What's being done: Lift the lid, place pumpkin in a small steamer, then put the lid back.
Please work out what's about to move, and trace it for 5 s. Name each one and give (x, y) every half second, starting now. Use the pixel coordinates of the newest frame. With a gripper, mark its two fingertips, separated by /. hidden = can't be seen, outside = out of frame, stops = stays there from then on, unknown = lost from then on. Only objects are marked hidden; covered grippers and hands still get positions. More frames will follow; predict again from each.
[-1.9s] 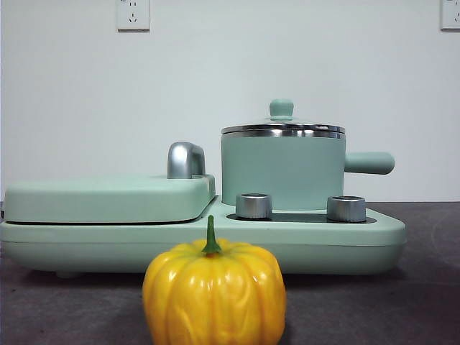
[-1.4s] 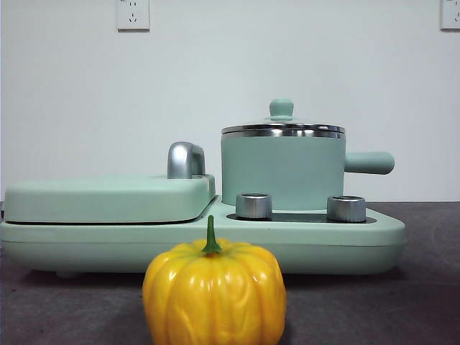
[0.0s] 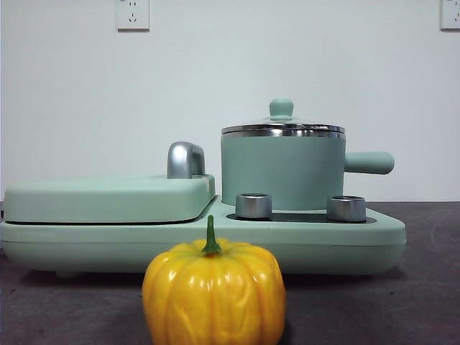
left gripper: outside outside (91, 6)/(115, 0) (104, 10)/(129, 0) (141, 18)/(167, 3) (194, 36)/(220, 18) (242, 69)/(270, 53) (268, 94)/(296, 82) (273, 107)/(301, 98) (272, 114)/(300, 107) (275, 114)/(298, 109)
right gripper: outside outside (368, 6)/(384, 18) (364, 17)/(383, 26) stops

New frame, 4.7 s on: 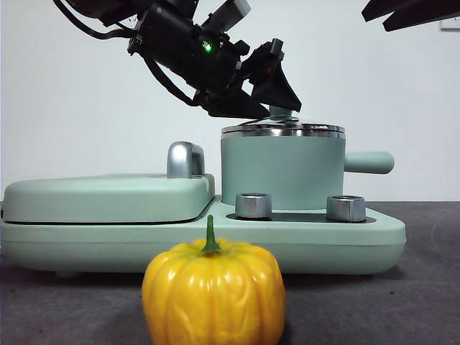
glass lid with green knob: (282, 121) (284, 120) (283, 119) (276, 100) (249, 58) (177, 55) (99, 62) (63, 45) (61, 43) stops
left gripper: (272, 115)/(300, 109) (277, 113)/(297, 110) (278, 112)/(295, 110) (271, 90)/(288, 86) (241, 43)/(261, 38) (172, 30)/(191, 29) (99, 36)/(121, 37) (62, 20)/(84, 20) (60, 17)/(82, 17) stops
right gripper: (363, 17)/(384, 27) (363, 17)/(384, 27) (363, 17)/(384, 27) (363, 17)/(384, 27) (363, 17)/(384, 27) (362, 17)/(383, 27) (350, 14)/(369, 27) (305, 42)/(325, 63) (244, 127)/(263, 141) (227, 206)/(246, 200) (218, 270)/(237, 252)

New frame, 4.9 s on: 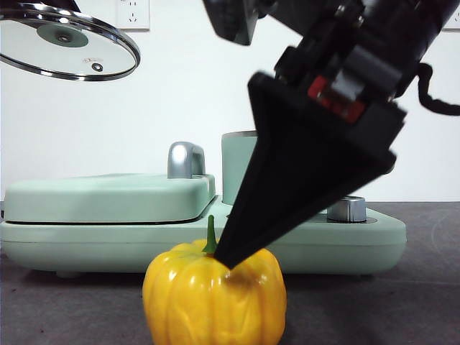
yellow toy pumpkin: (214, 295) (208, 295) (205, 296) (242, 232) (298, 129) (326, 65) (319, 57) (293, 104) hidden hidden hidden
right gripper: (222, 262)/(240, 245) (208, 291)/(230, 270) (198, 306)/(233, 285) (230, 220)/(280, 210) (278, 98)/(341, 103) (301, 37)/(368, 48) (294, 37)/(354, 45) (271, 95)/(321, 98) (268, 153)/(309, 159) (257, 168)/(300, 172) (246, 167)/(289, 172)

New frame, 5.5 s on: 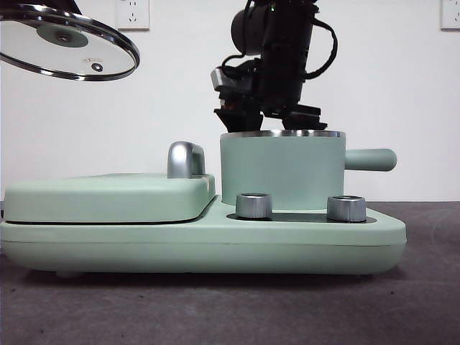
glass lid with green knob: (60, 42) (60, 42) (60, 42) (60, 42) (65, 42) (110, 44) (176, 55) (248, 82) (283, 106) (282, 116) (284, 118)
left gripper: (60, 17)/(82, 17) (60, 17)/(82, 17) (60, 17)/(82, 17) (60, 17)/(82, 17) (64, 17)/(87, 16) (109, 19)/(131, 18) (173, 33)/(194, 31) (242, 65)/(261, 61) (277, 94)/(295, 90) (278, 106)/(296, 103) (279, 109)/(297, 106)
right gripper: (247, 172)/(292, 178) (245, 139)/(293, 145) (254, 75)/(298, 84) (285, 73)/(333, 82) (361, 82)/(411, 84) outside outside outside outside outside outside

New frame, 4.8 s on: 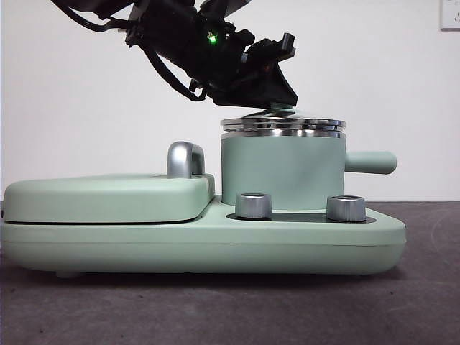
left gripper: (279, 106)/(297, 103) (279, 112)/(296, 109) (256, 98)/(286, 88) (160, 64)/(191, 45) (52, 73)/(87, 55) outside outside outside outside outside outside

